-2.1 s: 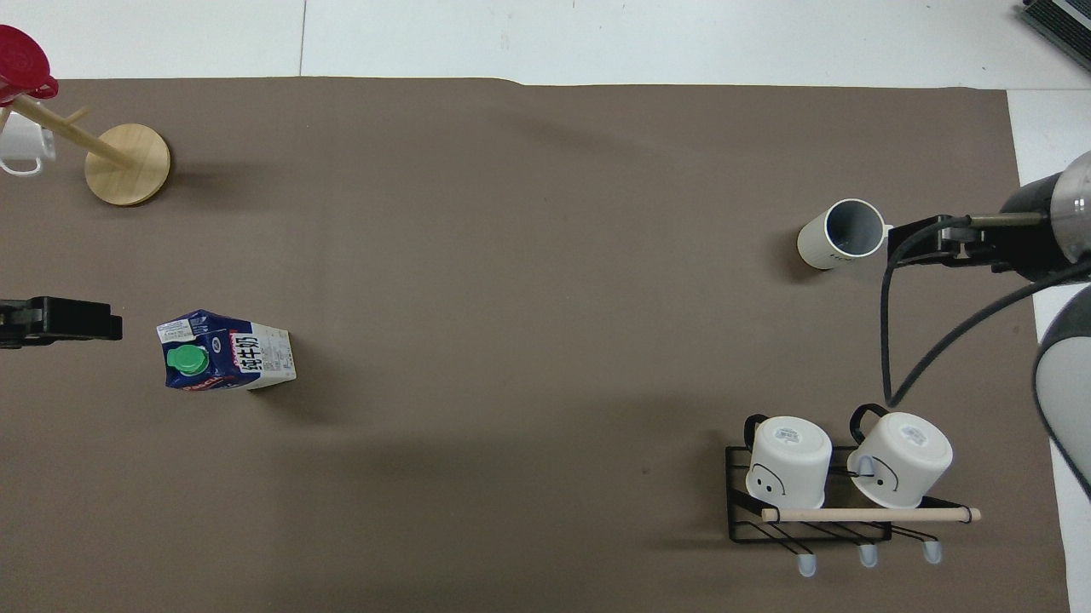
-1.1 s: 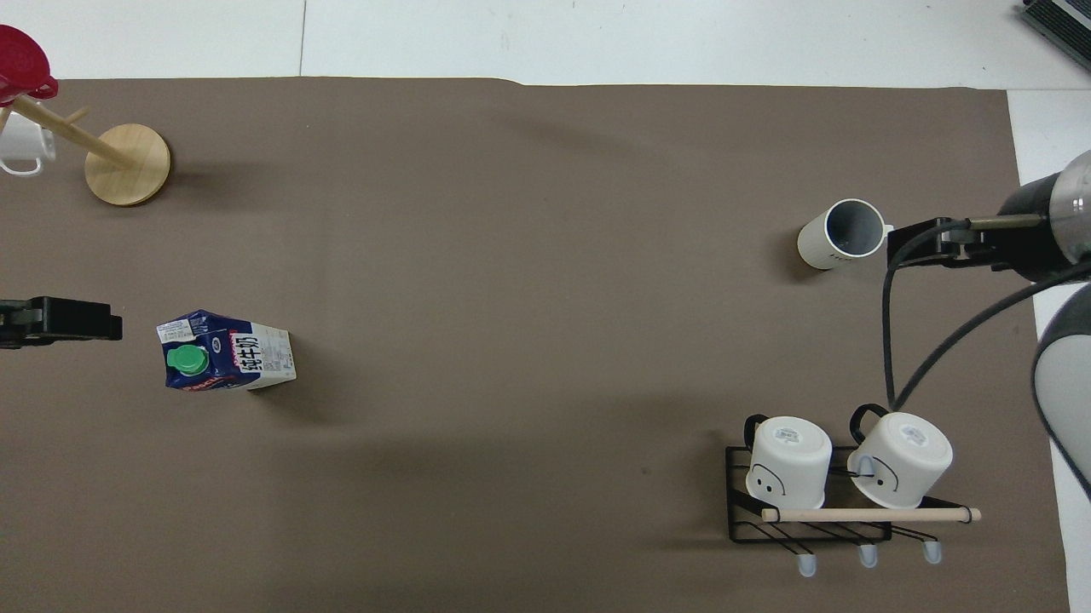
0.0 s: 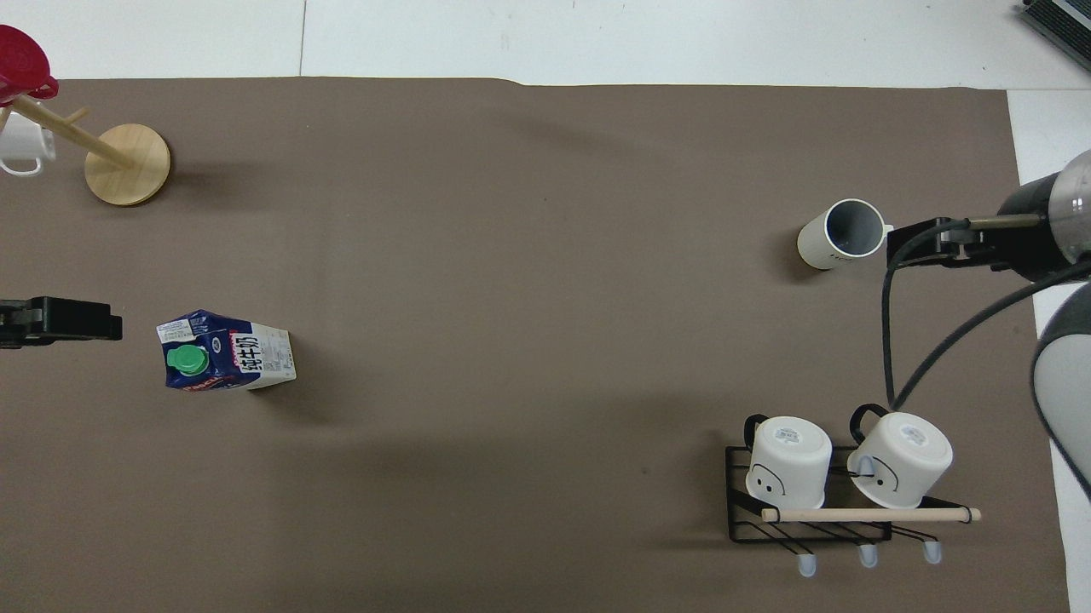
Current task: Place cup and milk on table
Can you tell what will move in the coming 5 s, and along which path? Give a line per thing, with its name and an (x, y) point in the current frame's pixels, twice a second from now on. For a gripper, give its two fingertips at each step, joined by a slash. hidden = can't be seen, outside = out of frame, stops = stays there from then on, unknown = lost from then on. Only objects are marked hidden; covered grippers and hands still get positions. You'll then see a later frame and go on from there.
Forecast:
white cup with grey interior: (840, 233) (840, 233) (840, 233) (840, 233) (840, 233) (840, 233) (840, 233) (840, 233) (836, 235) (831, 228) (746, 234)
robot's left gripper: (110, 327)/(14, 336) (110, 327)/(14, 336) (110, 327)/(14, 336) (110, 327)/(14, 336) (110, 327)/(14, 336) (110, 327)/(14, 336) (110, 330)/(14, 339) (118, 330)/(22, 338) (118, 330)/(22, 338) (120, 330)/(24, 339) (157, 334)/(68, 340)
robot's right gripper: (993, 259)/(895, 257) (993, 259)/(895, 257) (993, 259)/(895, 257) (994, 249)/(897, 247) (932, 231)/(849, 229) (865, 232)/(795, 231) (853, 222)/(790, 222) (838, 233)/(786, 232) (813, 235)/(807, 235) (811, 225)/(808, 225) (736, 227)/(733, 227)

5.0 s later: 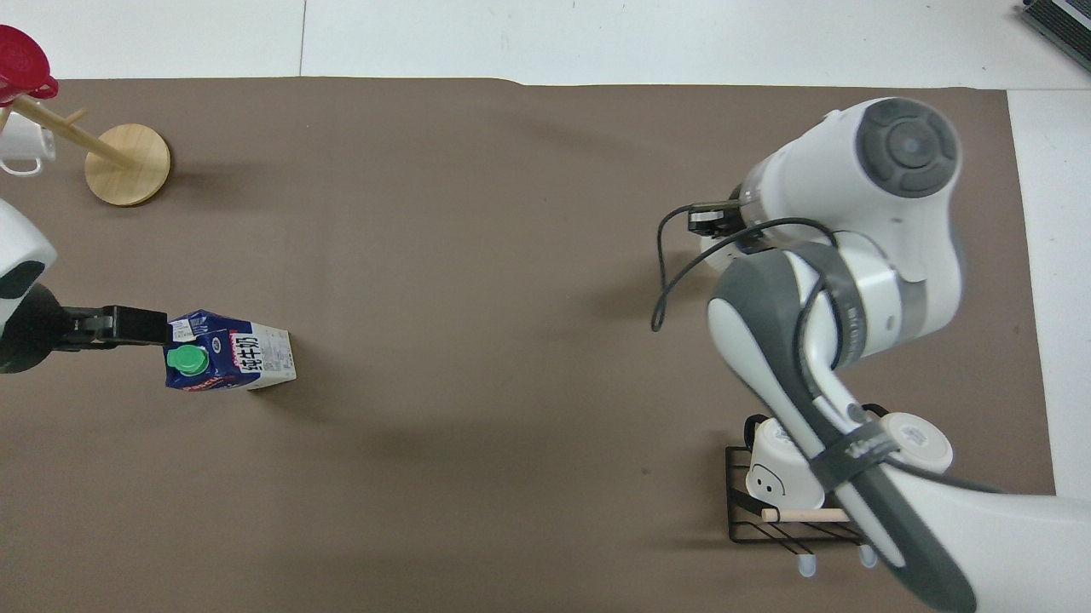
white cup with grey interior: (742, 235) hidden hidden hidden hidden (476, 347) stops
blue and white milk carton: (225, 352) (225, 352) (225, 352) (225, 352) (224, 352) (238, 340) (295, 322) (343, 326) (375, 332) stops
robot's left gripper: (159, 333)/(71, 340) (198, 337)/(117, 342) (219, 342)/(144, 347) (220, 343)/(150, 348) (215, 343)/(166, 346) (212, 337)/(172, 341) (280, 308)/(241, 316) (344, 322)/(306, 328) (369, 321)/(334, 327) (378, 310)/(304, 319) (140, 324)/(37, 328)
robot's right gripper: (727, 229)/(723, 229) (546, 306)/(542, 305) (468, 338)/(465, 337) (464, 342)/(447, 340) (485, 333)/(428, 326) (647, 240)/(573, 216) (878, 246)/(788, 229) (964, 260)/(865, 248) (1032, 295)/(924, 292) stops

